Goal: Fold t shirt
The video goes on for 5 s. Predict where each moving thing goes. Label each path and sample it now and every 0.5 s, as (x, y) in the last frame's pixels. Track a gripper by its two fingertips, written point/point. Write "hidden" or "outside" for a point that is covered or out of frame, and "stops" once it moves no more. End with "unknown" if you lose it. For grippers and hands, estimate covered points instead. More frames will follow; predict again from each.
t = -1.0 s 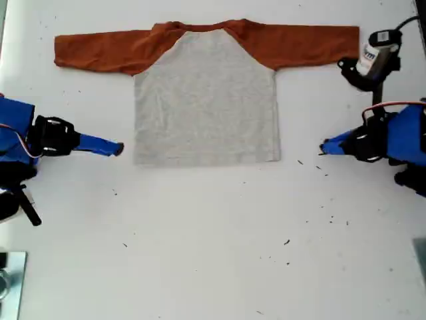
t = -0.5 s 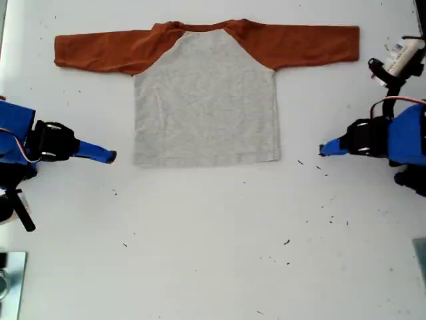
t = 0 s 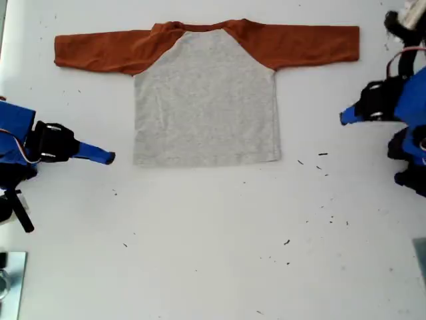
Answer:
gray shirt with rust sleeves: (206, 86) (206, 86) (207, 86) (213, 84) (221, 83) (211, 85) (208, 88) stops
robot's left gripper: (111, 163)/(111, 163) (111, 163)/(111, 163) (111, 163)/(111, 163) (111, 163)/(111, 163) (112, 161)/(112, 161) (112, 161)/(112, 161) (112, 160)/(113, 160) (108, 156)/(108, 156) (94, 91)/(94, 91) (64, 45)/(83, 31) (78, 63)/(81, 62)
robot's right gripper: (349, 119)/(346, 119) (384, 21)/(380, 21) (385, 13)/(352, 11) (362, 34)/(356, 34) (368, 9)/(364, 9) (246, 63)/(233, 67) (296, 75)/(288, 76) (341, 134)/(338, 134) (338, 134)/(336, 135) (332, 133)/(330, 133) (332, 134)/(330, 134)

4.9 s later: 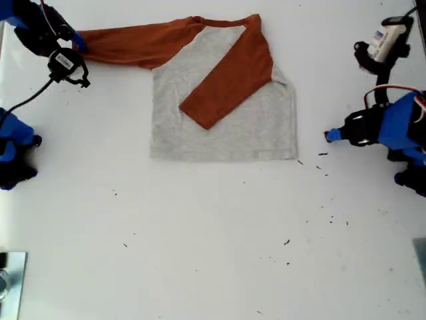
gray shirt with rust sleeves: (206, 89) (208, 89) (212, 91) (216, 92) (218, 93) (218, 93) (217, 93) (216, 96) (221, 153) (213, 128) (213, 114)
robot's left gripper: (76, 63)/(85, 58) (95, 27)/(95, 27) (186, 33)/(193, 32) (160, 62)/(164, 62) (111, 131)/(111, 131) (134, 136)/(156, 136) (153, 149)/(171, 150) (164, 153)/(164, 153) (156, 211)/(157, 211) (154, 142)/(155, 142) (116, 89)/(129, 80)
robot's right gripper: (332, 133)/(330, 134) (333, 135)/(330, 135) (332, 136)/(330, 136) (334, 136)/(331, 136) (335, 137)/(332, 137) (307, 124)/(281, 130) (290, 135)/(269, 140) (276, 140)/(273, 141) (292, 191)/(289, 193) (276, 124)/(273, 125) (346, 82)/(326, 72)

